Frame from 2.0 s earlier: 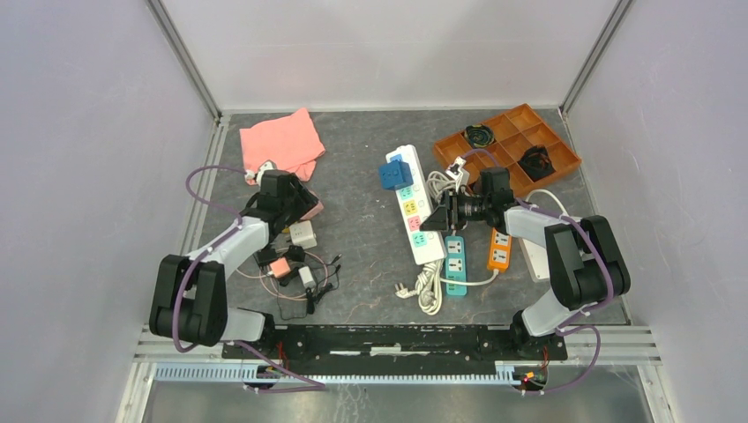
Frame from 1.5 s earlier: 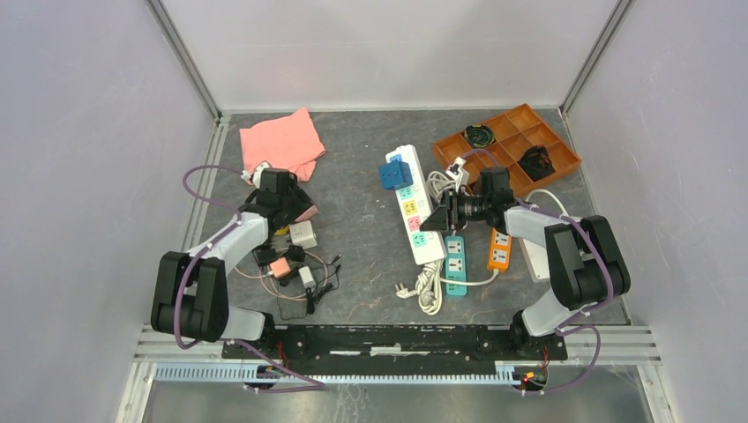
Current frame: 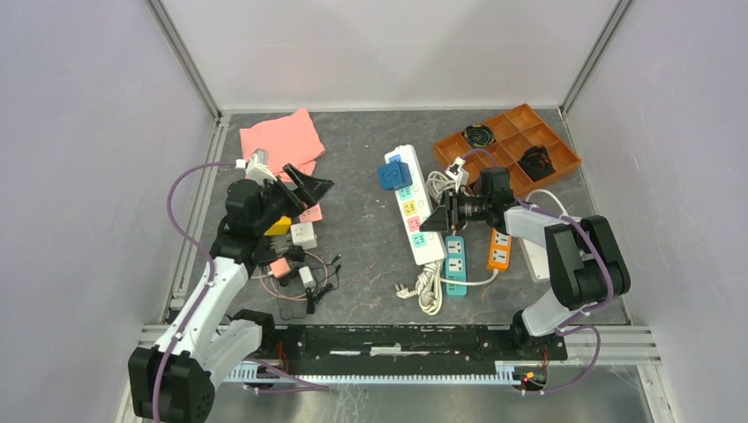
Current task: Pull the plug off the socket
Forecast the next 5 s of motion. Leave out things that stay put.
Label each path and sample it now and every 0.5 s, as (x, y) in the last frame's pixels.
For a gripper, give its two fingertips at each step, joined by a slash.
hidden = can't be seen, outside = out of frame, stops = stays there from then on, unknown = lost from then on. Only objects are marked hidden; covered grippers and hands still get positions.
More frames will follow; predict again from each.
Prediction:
blue cube plug adapter: (395, 175) (395, 175) (395, 175) (395, 175) (395, 175) (395, 175) (406, 178) (415, 186) stops
white power strip with coloured sockets: (415, 204) (415, 204) (415, 204) (415, 204) (415, 204) (415, 204) (425, 212) (433, 222) stops
bundled white cord: (429, 289) (429, 289) (429, 289) (429, 289) (429, 289) (429, 289) (433, 299) (437, 310) stops
robot's left gripper: (313, 193)/(331, 182) (340, 198)/(356, 191) (369, 188)/(393, 179) (383, 182)/(410, 172) (388, 184)/(414, 174) (391, 184)/(410, 177) (396, 184)/(415, 178) (414, 201)/(434, 197) (411, 200)/(430, 195) (409, 198)/(429, 194) (404, 197)/(424, 192)

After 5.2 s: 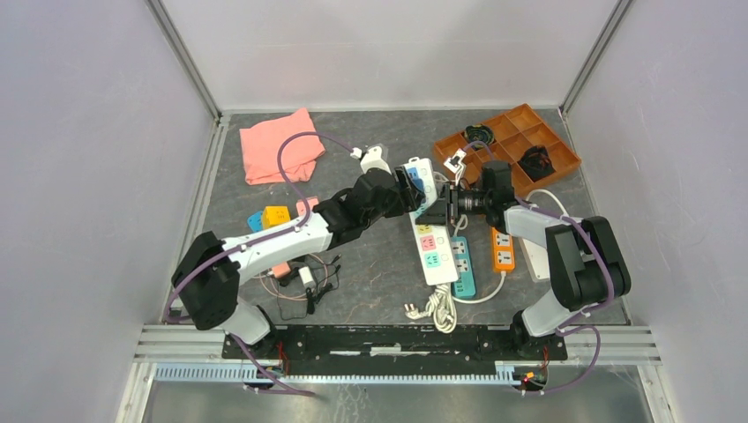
blue cube plug adapter: (409, 188) (405, 189) (408, 176) (415, 157) (391, 156) (332, 177) (305, 177) (289, 175) (287, 183) stops
robot's left gripper: (402, 196)/(422, 192) (398, 197)/(418, 192) (398, 201)/(417, 194) (405, 189)/(424, 179) (397, 168)/(417, 159) (326, 184)/(346, 181) (291, 182)/(305, 169) (286, 183)/(299, 168) (284, 190)/(296, 175) (285, 196)/(297, 181) (282, 197)/(295, 182)

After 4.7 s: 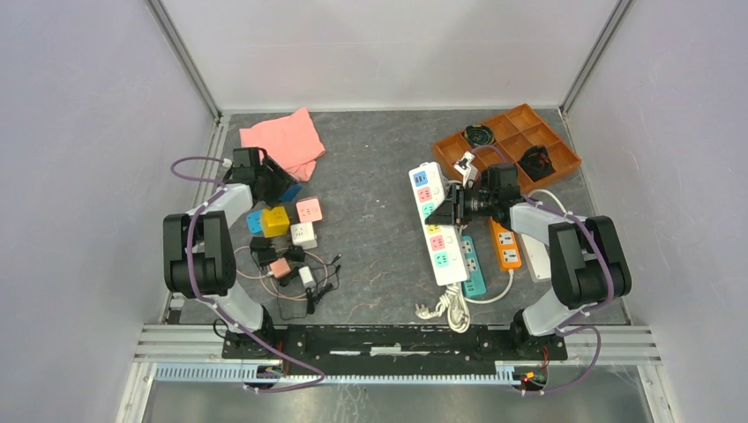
blue cube plug adapter: (286, 188) (286, 188) (271, 188) (264, 187) stops
white power strip with coloured sockets: (438, 223) (438, 223) (438, 223) (439, 224) (441, 223) (430, 182) (398, 171) (385, 173) (388, 177) stops
bundled white cord: (455, 307) (455, 307) (455, 307) (458, 308) (466, 307) (468, 295) stops
robot's left gripper: (284, 197)/(297, 182) (277, 198)/(294, 177) (263, 180)/(283, 158) (275, 175)/(297, 163) (284, 195)/(308, 191) (281, 194)/(307, 193) (276, 196)/(303, 195) (273, 199)/(301, 196) (273, 199)/(301, 196) (272, 199)/(301, 196) (280, 192)/(306, 190)
robot's right gripper: (427, 220)/(431, 220) (427, 220)/(431, 220) (427, 220)/(431, 220) (427, 221)/(431, 220) (430, 222)/(435, 220) (427, 182)/(432, 177) (382, 172)/(387, 169) (372, 173)/(377, 172) (379, 171)/(397, 165) (400, 157)/(420, 141) (473, 174)/(503, 148)

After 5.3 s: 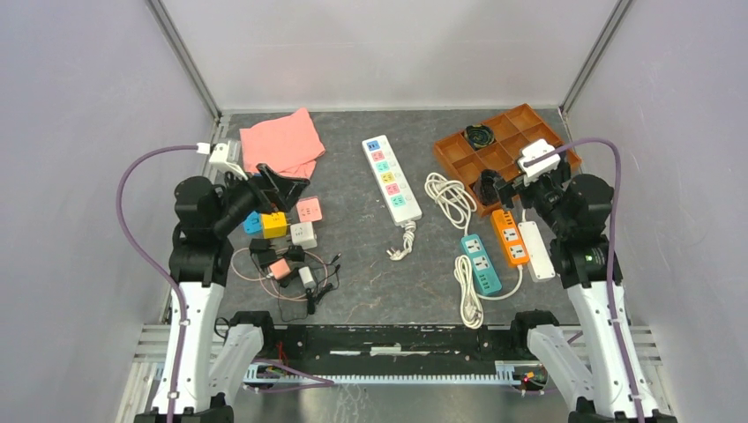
robot's left gripper: (282, 179)/(307, 180) (272, 167)/(300, 174) (267, 183)/(298, 190) (266, 188)/(297, 194) (268, 190)/(299, 196) stops
robot's right gripper: (495, 176)/(531, 155) (495, 175)/(532, 151) (490, 187)/(524, 159) (487, 194)/(520, 166) (486, 196)/(518, 169) stops

